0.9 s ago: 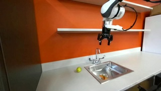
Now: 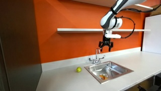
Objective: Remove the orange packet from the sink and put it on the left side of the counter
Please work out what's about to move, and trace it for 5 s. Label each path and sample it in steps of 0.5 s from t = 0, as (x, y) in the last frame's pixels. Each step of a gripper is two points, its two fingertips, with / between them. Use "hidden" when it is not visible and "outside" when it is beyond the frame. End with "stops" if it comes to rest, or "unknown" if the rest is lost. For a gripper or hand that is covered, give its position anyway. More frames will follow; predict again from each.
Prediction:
orange snack packet: (103, 78) (103, 78) (103, 78) (103, 78) (103, 78) (103, 78) (103, 78) (104, 77) (104, 77) (104, 74) (102, 67)
gripper: (109, 51)/(102, 52) (111, 60)/(104, 60) (111, 67)/(104, 68) (111, 72)/(104, 73) (111, 76)/(104, 77) (110, 77)/(103, 79) (108, 78)/(103, 78) (106, 78)/(105, 78) (105, 77)/(105, 77) (103, 72)/(103, 72) (101, 67)/(101, 67)

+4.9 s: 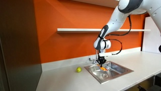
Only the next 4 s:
orange snack packet: (102, 68) (100, 64) (95, 67) (90, 72) (89, 78) (90, 81) stops
gripper: (101, 67)/(101, 67) (100, 63)/(100, 63) (95, 64)/(94, 64) (89, 70)/(89, 70) (89, 77)/(88, 77) (90, 78)/(87, 79) (89, 69)/(83, 72) (93, 62)/(86, 64) (103, 56)/(95, 57)

